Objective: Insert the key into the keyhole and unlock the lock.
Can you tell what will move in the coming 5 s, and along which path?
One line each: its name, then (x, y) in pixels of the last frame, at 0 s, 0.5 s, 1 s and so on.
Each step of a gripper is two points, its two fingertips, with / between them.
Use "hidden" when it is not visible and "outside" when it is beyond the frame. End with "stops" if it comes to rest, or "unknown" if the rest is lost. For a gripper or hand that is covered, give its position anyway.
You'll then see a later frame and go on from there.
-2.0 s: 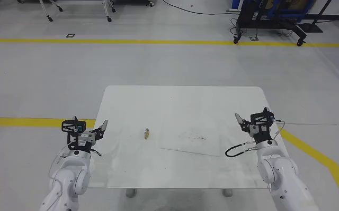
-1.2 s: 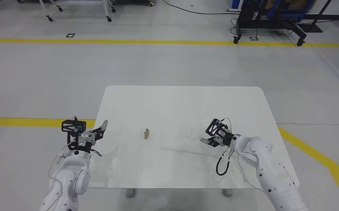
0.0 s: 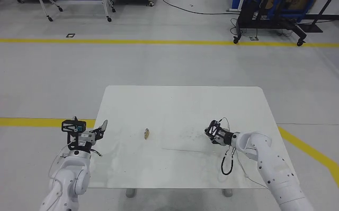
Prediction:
small silver key: (206, 132) (205, 125) (195, 124) (187, 126) (186, 126) (177, 127) (174, 125) (173, 122) stops
robot's left gripper: (76, 117)/(110, 121) (76, 117)/(110, 121) (82, 114)/(115, 118) (123, 108)/(144, 116) (125, 109)/(146, 117) (157, 114)/(156, 116) (168, 115)/(170, 121) (171, 118)/(171, 122) (170, 121)/(171, 123) stops
robot's right gripper: (205, 132)/(205, 132) (204, 123)/(205, 123) (195, 124)/(195, 124) (187, 125)/(187, 125) (187, 125)/(187, 125) (177, 126)/(177, 126) (175, 122)/(175, 122) (172, 121)/(172, 121) (172, 120)/(172, 120) (172, 120)/(172, 120) (173, 127)/(173, 114)

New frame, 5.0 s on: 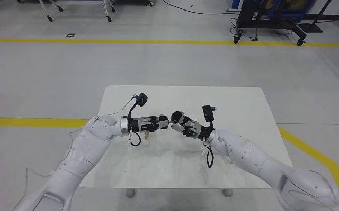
small silver key: (170, 122) (167, 117) (168, 123) (169, 128) (169, 128) (170, 129) (175, 127) (181, 126) stops
robot's left gripper: (170, 122)/(170, 122) (165, 117)/(165, 117) (166, 123)/(166, 123) (168, 127)/(168, 128) (168, 128)/(168, 128) (168, 128)/(168, 129) (159, 113)/(163, 124) (155, 110)/(160, 124) (130, 112)/(147, 135) (134, 127)/(151, 144) (141, 128)/(152, 138)
robot's right gripper: (173, 127)/(173, 114) (177, 130)/(178, 111) (175, 137)/(175, 119) (173, 133)/(173, 124) (171, 133)/(171, 126) (170, 129)/(170, 129) (175, 127)/(175, 127) (182, 126)/(182, 126) stops

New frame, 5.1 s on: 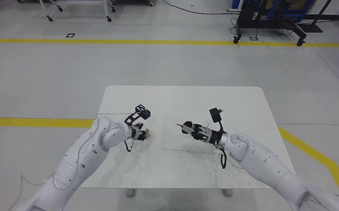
small silver key: (181, 126) (181, 126) (181, 126) (182, 124) (182, 122) (185, 117) (189, 108) (186, 95) (179, 97) (177, 101) (181, 101)
brass padlock: (147, 133) (148, 133) (147, 132) (152, 125) (156, 118) (161, 112) (166, 108) (170, 113) (169, 114) (161, 114) (162, 113)
robot's left gripper: (142, 128)/(152, 137) (144, 127)/(152, 135) (147, 132)/(148, 132) (150, 126)/(151, 126) (156, 111)/(156, 111) (161, 107)/(161, 107) (164, 105)/(164, 105) (168, 110)/(168, 110) (169, 109)/(169, 109) (166, 108)/(166, 108) (166, 107)/(166, 107)
robot's right gripper: (182, 126)/(182, 126) (182, 126)/(182, 126) (182, 126)/(182, 126) (182, 126)/(182, 126) (182, 126)/(182, 126) (188, 113)/(188, 113) (190, 108)/(190, 108) (187, 95)/(187, 95) (180, 98)/(180, 98) (178, 102)/(178, 102) (181, 101)/(181, 101)

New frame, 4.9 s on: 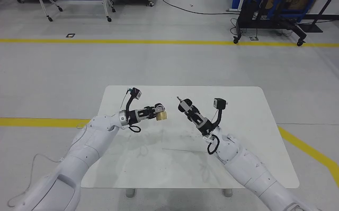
small silver key: (180, 100) (187, 102) (190, 107) (187, 116) (186, 120) (187, 119) (187, 121) (185, 124) stops
brass padlock: (161, 113) (165, 111) (168, 110) (171, 113) (173, 114) (174, 114) (176, 116) (178, 118) stops
robot's left gripper: (165, 107)/(165, 107) (171, 103)/(171, 103) (171, 105)/(171, 104) (173, 112)/(173, 112) (176, 109)/(176, 109) (176, 109)/(176, 109) (180, 113)/(180, 113) (181, 115)/(181, 115) stops
robot's right gripper: (181, 101)/(181, 101) (188, 104)/(188, 104) (192, 104)/(192, 104) (188, 113)/(188, 113) (186, 120)/(187, 120) (186, 120)/(186, 120) (186, 122)/(186, 122) (187, 125)/(187, 125) (184, 126)/(184, 126) (185, 125)/(185, 125) (181, 125)/(181, 125)

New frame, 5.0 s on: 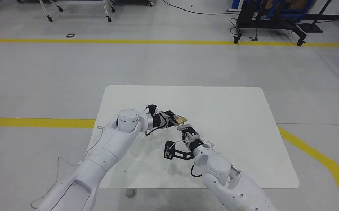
robot's right gripper: (181, 125)/(181, 125) (187, 124)/(187, 124) (187, 126)/(187, 126) (185, 130)/(185, 130) (184, 131)/(184, 131) (184, 130)/(184, 130) (184, 128)/(184, 128) (185, 133)/(189, 119) (187, 127)/(187, 126) (186, 126)/(186, 126) (183, 133)/(183, 133)

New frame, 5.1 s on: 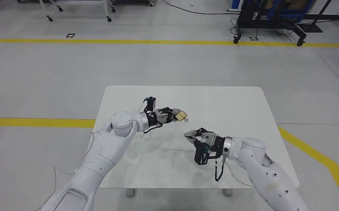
robot's left gripper: (181, 111)/(181, 111) (183, 115)/(183, 115) (183, 117)/(184, 117) (183, 115)/(183, 115) (184, 117)/(184, 117) (178, 106)/(178, 105) (180, 107)/(180, 107) (181, 109)/(181, 109) stops
robot's right gripper: (184, 134)/(184, 133) (187, 131)/(187, 131) (185, 131)/(186, 131) (189, 130)/(189, 130) (188, 129)/(188, 129) (188, 136)/(193, 117) (187, 135)/(197, 109) (185, 123)/(187, 118) (185, 124)/(189, 116) (185, 123)/(187, 118) (188, 119)/(188, 119)

